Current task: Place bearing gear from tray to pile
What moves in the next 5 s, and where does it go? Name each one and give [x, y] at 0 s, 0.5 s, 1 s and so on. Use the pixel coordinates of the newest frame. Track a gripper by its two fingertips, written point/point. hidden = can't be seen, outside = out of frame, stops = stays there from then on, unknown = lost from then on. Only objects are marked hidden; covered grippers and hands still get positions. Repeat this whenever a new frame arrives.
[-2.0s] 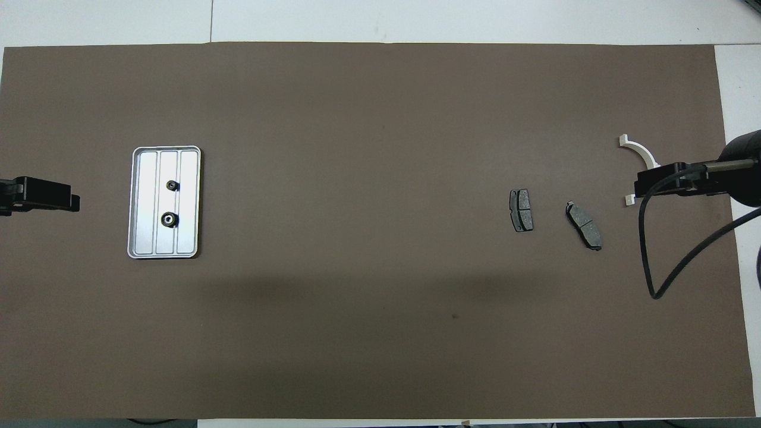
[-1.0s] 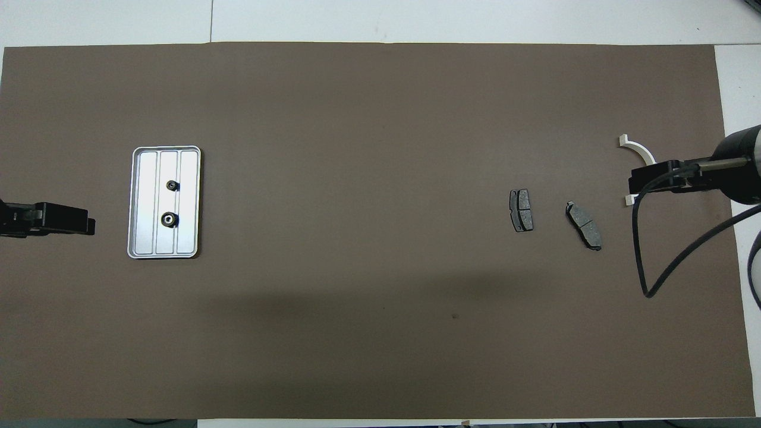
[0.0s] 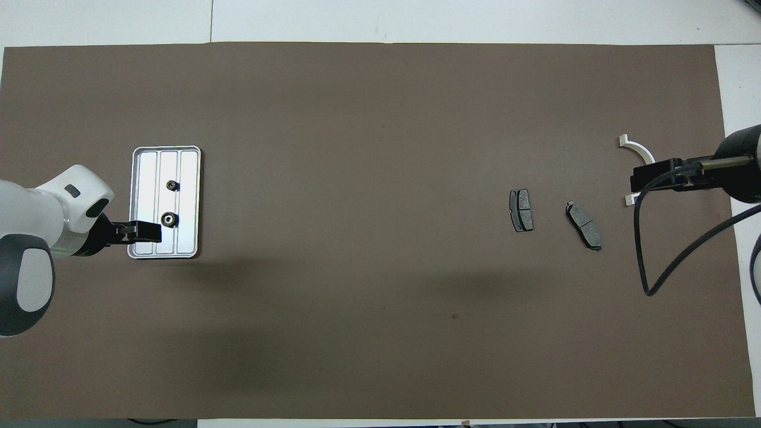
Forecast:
robot's left gripper: [154, 235]/[107, 239] [172, 229]/[128, 233] [178, 225]/[136, 229] [185, 223]/[144, 226] [184, 220]/[143, 223] [184, 220]/[145, 222] [173, 216]/[158, 217] [165, 202]/[150, 203] [243, 187]/[226, 190] [330, 211]/[314, 216] [347, 216]/[333, 221]
robot's right gripper: [703, 181]/[636, 183] [704, 181]/[637, 183] [702, 181]/[636, 183] [702, 181]/[636, 183] [702, 181]/[636, 183] [695, 179]/[629, 182] [647, 178]/[588, 180] [612, 173]/[559, 171] [577, 165]/[528, 162] stops

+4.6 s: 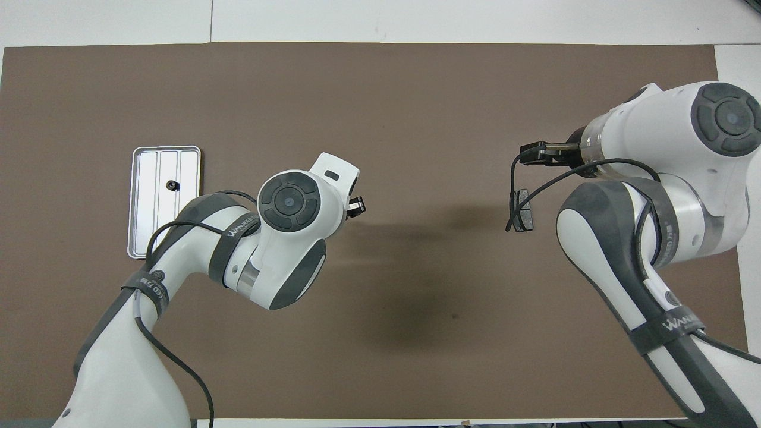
robot's left gripper: [340, 213]/[325, 219] [348, 217]/[334, 222] [356, 215]/[327, 224] [302, 181]/[263, 192] [153, 168]/[108, 174] [153, 178]/[111, 182] [172, 187]/[133, 190] [182, 190]/[145, 192] [184, 186]/[150, 188] [183, 184]/[153, 186] [176, 186]/[165, 186]
robot's right gripper: [576, 162]/[528, 159] [580, 161]/[531, 158] [582, 162]/[534, 158] [580, 163]/[532, 159] [558, 171]/[511, 163] [498, 194]/[452, 180] [440, 225]/[396, 208] [404, 235]/[361, 220] [364, 233]/[325, 215] [361, 227]/[325, 206] [358, 239]/[324, 219]

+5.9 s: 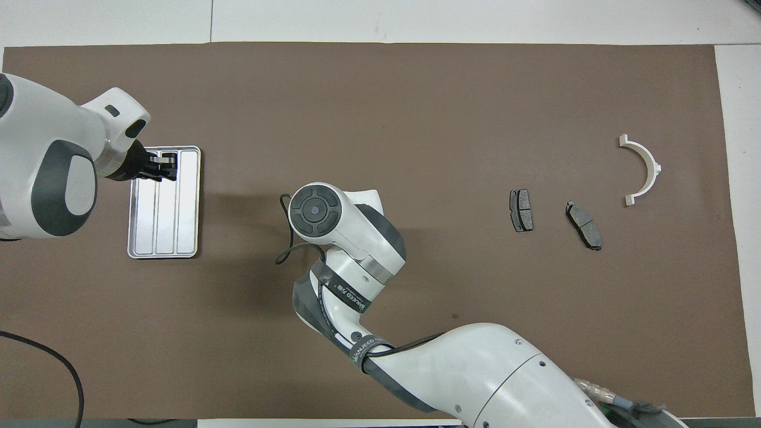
robot's left gripper: [169, 173]/[157, 174] [203, 176]/[192, 178] [199, 176]/[188, 178] [199, 177]/[187, 179] [201, 175]/[190, 177] [260, 186]/[249, 188] [345, 229]/[334, 231] [347, 235]/[336, 236] [347, 234]/[337, 235] [350, 234]/[333, 236] [321, 201]/[278, 208]
robot's right gripper: [358, 233]/[327, 213] [348, 226]/[334, 216] [348, 225]/[335, 217] [380, 201]/[367, 194] [462, 160]/[444, 157] [552, 129]/[533, 131] [581, 129]/[564, 132] [570, 138]/[555, 140] [568, 141]/[552, 143] [571, 142]/[555, 144] [581, 137]/[543, 143]

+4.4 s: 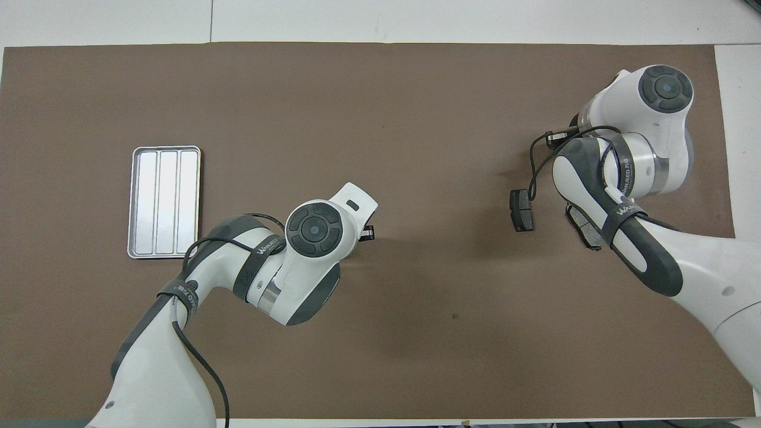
robot's left gripper: [349, 235]/[335, 236] [335, 208]/[293, 215] [140, 173]/[90, 175] [226, 172]/[179, 179] [186, 167]/[138, 173] [102, 164]/[50, 168] [63, 165]/[4, 172] [13, 192]/outside [58, 204]/outside [59, 206]/outside [64, 204]/outside
robot's right gripper: [571, 142]/[555, 144] [580, 138]/[545, 143] [569, 140]/[525, 145] [468, 187]/[423, 173] [424, 215]/[381, 193] [387, 235]/[346, 211] [360, 250]/[326, 225] [365, 253]/[333, 228] [364, 249]/[333, 225] [360, 246]/[336, 227] [353, 240]/[342, 232]

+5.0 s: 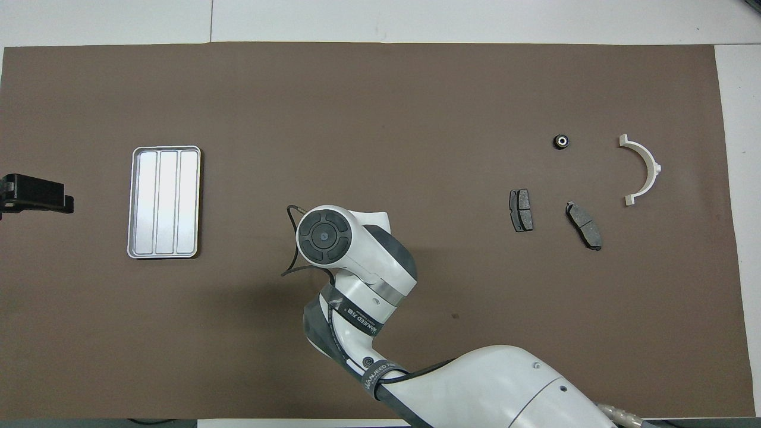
robot's left gripper: [64, 205]/outside [102, 195]/[35, 198] stops
robot's right gripper: [353, 240]/[342, 232] [354, 239]/[346, 233] [397, 201]/[386, 196] [499, 157]/[486, 156] [552, 145]/[539, 145] [535, 148]/[524, 149] [532, 147]/[521, 147] [548, 142]/[513, 142] [561, 135]/[518, 135] [582, 133]/[537, 132] [630, 152]/[574, 156]

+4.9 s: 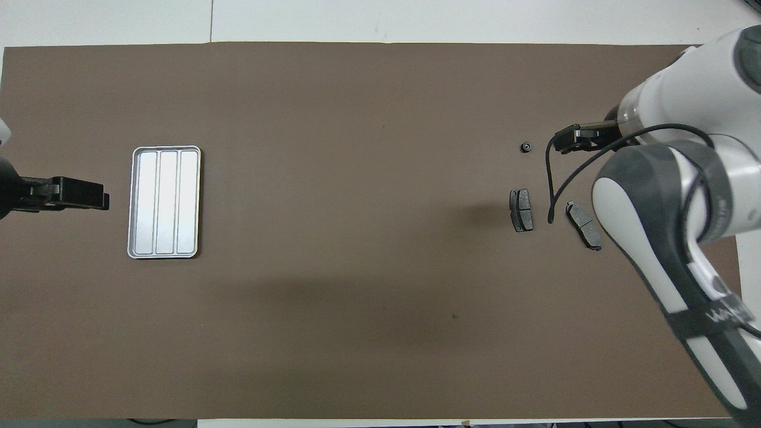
robot's right gripper: [618, 145]/[564, 146] [693, 209]/[623, 217] [695, 226]/[626, 238] [685, 215]/[618, 226] [688, 208]/[621, 218] [690, 203]/[623, 213] [694, 203]/[626, 212] [694, 203]/[626, 212] [694, 203]/[626, 212] [695, 203]/[627, 212] [729, 202]/[661, 206]

